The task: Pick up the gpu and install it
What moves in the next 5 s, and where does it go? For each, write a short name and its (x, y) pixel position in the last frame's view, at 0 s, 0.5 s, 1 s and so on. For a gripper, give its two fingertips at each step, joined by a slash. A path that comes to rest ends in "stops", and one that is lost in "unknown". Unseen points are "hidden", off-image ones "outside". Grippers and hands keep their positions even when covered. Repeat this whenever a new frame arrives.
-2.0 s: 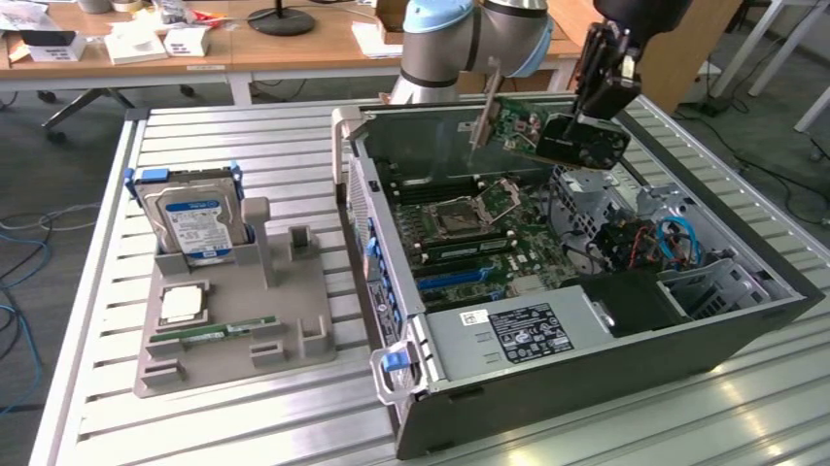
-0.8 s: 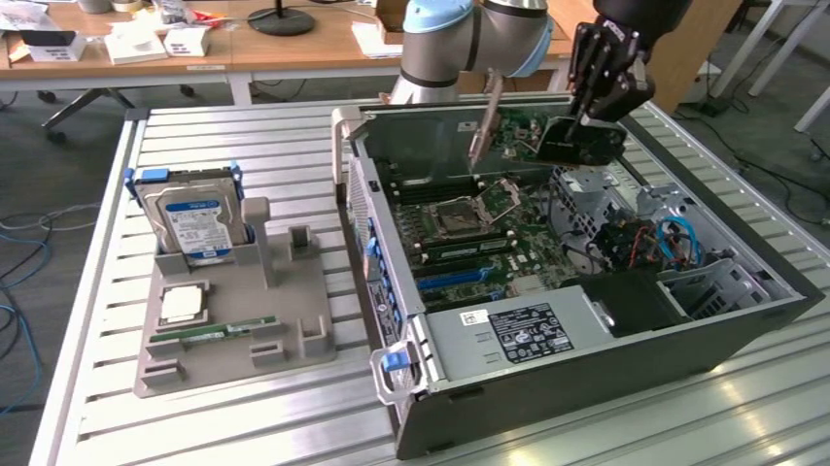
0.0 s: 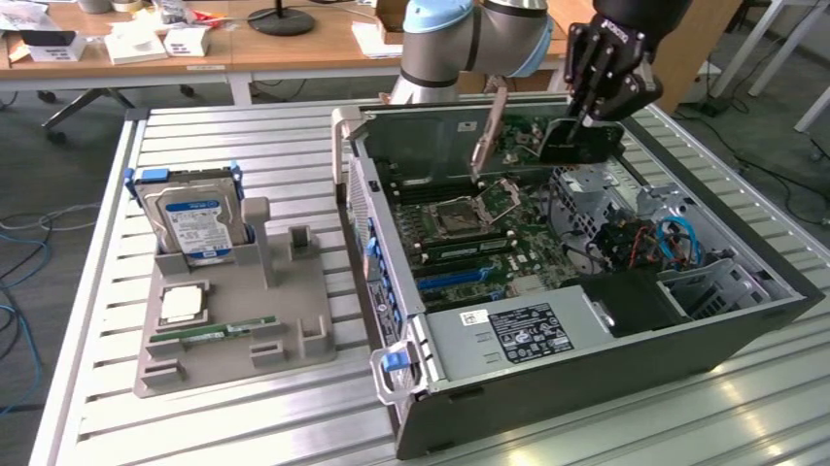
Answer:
green graphics card with black cooler: (550, 137) (550, 138) (549, 139) (547, 142) (545, 145) (543, 150) (540, 156) (537, 161) (535, 163) stops
gripper: (568, 129)/(575, 138) (568, 129)/(575, 139) (567, 130)/(574, 139) (566, 133)/(573, 142) (562, 136)/(569, 146) (558, 141)/(565, 150) (555, 146)/(562, 155) (553, 149)/(559, 159) (551, 153)/(557, 162) stops

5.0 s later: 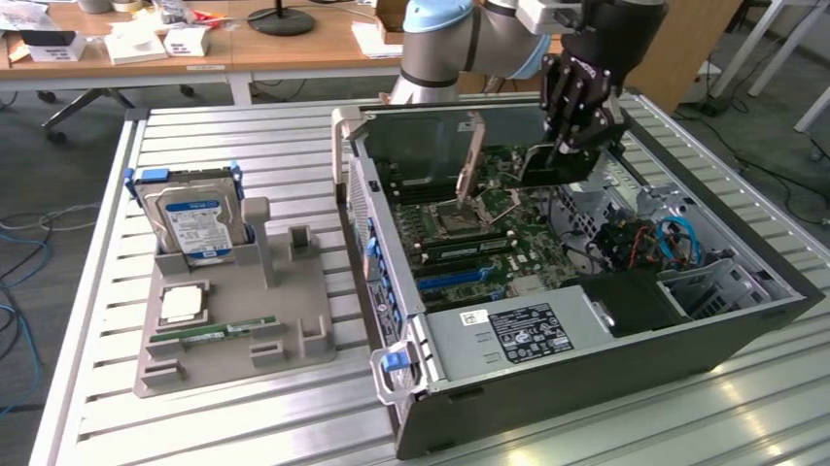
green graphics card with black cooler: (530, 164) (527, 165) (524, 170) (521, 175) (519, 180) (518, 182) (517, 184) (516, 186) (515, 188) stops
gripper: (547, 153)/(553, 162) (542, 153)/(549, 162) (540, 157)/(546, 166) (537, 163)/(543, 172) (535, 168)/(541, 177) (534, 167)/(540, 177) (534, 167)/(540, 177) (532, 172)/(538, 181) (531, 176)/(536, 185) stops

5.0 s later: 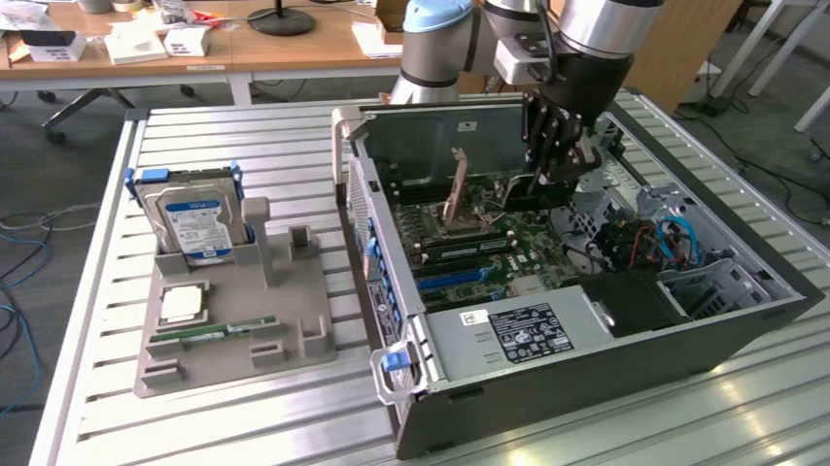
green graphics card with black cooler: (512, 193) (509, 193) (505, 194) (502, 196) (502, 197) (499, 201) (498, 205) (498, 207) (498, 211) (497, 214) (497, 217)
gripper: (529, 181)/(534, 190) (526, 181)/(531, 191) (520, 182)/(526, 192) (519, 183)/(524, 193) (518, 185)/(523, 195) (516, 190)/(521, 200) (515, 193)/(520, 202) (517, 195)/(522, 205) (518, 198)/(523, 208) (517, 201)/(522, 211) (515, 205)/(520, 215)

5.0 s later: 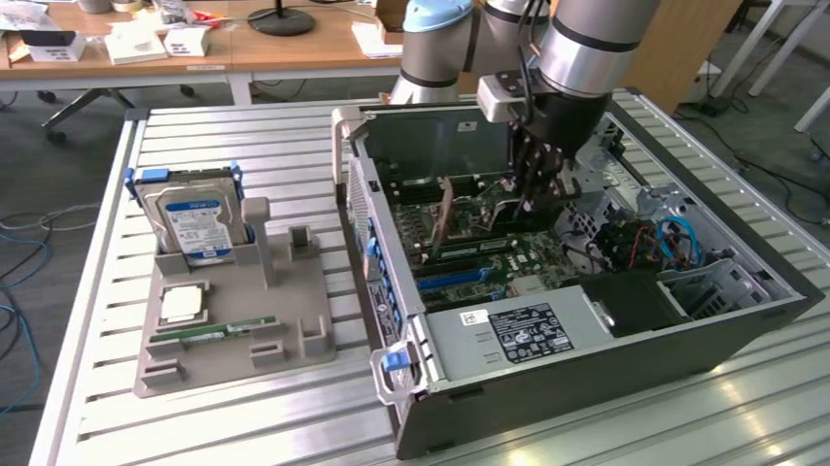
green graphics card with black cooler: (497, 217) (494, 218) (491, 220) (488, 221) (486, 222) (484, 225) (483, 228) (480, 232) stops
gripper: (515, 205)/(520, 215) (514, 207)/(519, 216) (510, 207)/(515, 217) (506, 208)/(511, 218) (503, 209)/(508, 219) (501, 213)/(506, 222) (499, 216)/(504, 226) (497, 219)/(502, 229) stops

